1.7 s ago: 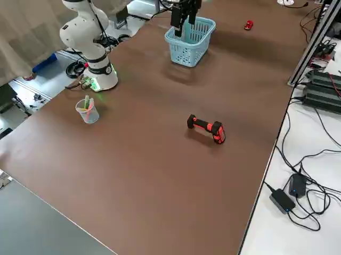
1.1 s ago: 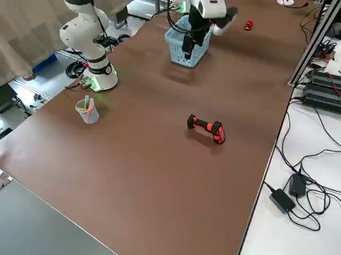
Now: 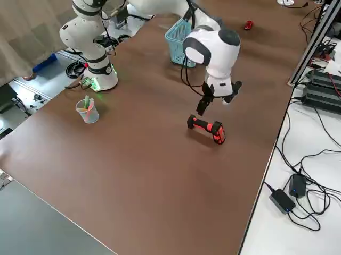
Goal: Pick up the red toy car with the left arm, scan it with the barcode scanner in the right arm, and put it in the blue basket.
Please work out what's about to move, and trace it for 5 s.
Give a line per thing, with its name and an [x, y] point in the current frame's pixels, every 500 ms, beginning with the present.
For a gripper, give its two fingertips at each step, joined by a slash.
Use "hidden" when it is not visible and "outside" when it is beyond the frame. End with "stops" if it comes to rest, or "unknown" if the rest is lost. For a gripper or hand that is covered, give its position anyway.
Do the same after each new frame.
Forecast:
black and red barcode scanner: [207, 128] [207, 128] [207, 128] [207, 128] [208, 126] [209, 118] [210, 110] [212, 96] [216, 59] hidden hidden
red toy car: [249, 25] [249, 25] [249, 25] [249, 25] [249, 24] [252, 20] [255, 15] [257, 10] [255, 3] hidden hidden
robot's left gripper: outside [255, 9]/[245, 5] [255, 16]/[245, 13] [255, 20]/[245, 17] [254, 23]/[244, 20] [253, 24]/[245, 22] [255, 23]/[249, 22] [263, 9]/[257, 8] [261, 4]/[254, 2] outside [245, 6]/[238, 4]
robot's right gripper: [201, 114]/[210, 101] [203, 126]/[211, 114] [204, 132]/[211, 120] [204, 132]/[211, 121] [204, 131]/[209, 124] [205, 130]/[207, 125] [204, 125]/[207, 120] [209, 100]/[212, 95] [212, 55]/[216, 49] [212, 33]/[217, 26] [214, 14]/[218, 7]

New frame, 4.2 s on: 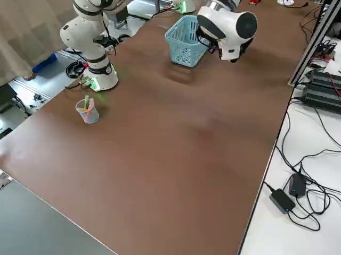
black and red barcode scanner: [217, 44] hidden hidden hidden hidden hidden [210, 37] [209, 48] [210, 70] [214, 93] [212, 106]
red toy car: [255, 1] hidden hidden hidden hidden hidden hidden [201, 14] [198, 19] [193, 27] hidden
robot's left gripper: [259, 0]/outside outside [242, 8]/[235, 7] [235, 12]/[229, 10] [235, 14]/[228, 11] [235, 13]/[228, 11] [233, 13]/[226, 11] [213, 14]/[207, 11] [194, 21]/[189, 18] [194, 29]/[188, 26] [198, 35]/[192, 32]
robot's right gripper: [212, 45]/[216, 38] [213, 25]/[217, 18] [214, 10]/[218, 3] [215, 7]/[219, 0] [215, 8]/[219, 0] [213, 14]/[217, 7] [208, 33]/[212, 27] [207, 52]/[211, 46] [207, 69]/[211, 65] [215, 95]/[218, 90] [207, 112]/[210, 107]

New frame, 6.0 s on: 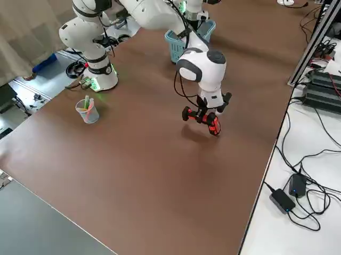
robot's left gripper: [192, 45]/[187, 42] [192, 48]/[188, 45] [193, 50]/[188, 47] [192, 50]/[188, 47] [193, 50]/[187, 46] [193, 50]/[188, 46] [197, 36]/[190, 31] [219, 13]/[210, 9] outside outside outside
robot's right gripper: [200, 122]/[203, 117] [198, 126]/[201, 121] [198, 127]/[201, 121] [198, 128]/[203, 119] [202, 124]/[209, 112] [209, 105]/[216, 93] [207, 80]/[218, 68] [206, 59]/[218, 49] [197, 40]/[207, 30] [189, 37]/[200, 27] [188, 39]/[199, 28]

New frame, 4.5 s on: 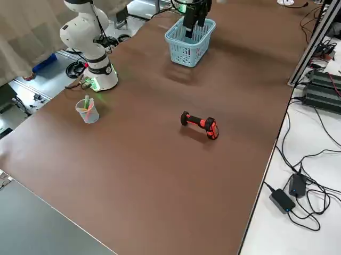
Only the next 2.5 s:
robot's right gripper: [189, 37]/[200, 27] [188, 39]/[199, 28] [185, 39]/[196, 28] [191, 51]/[200, 39] stops

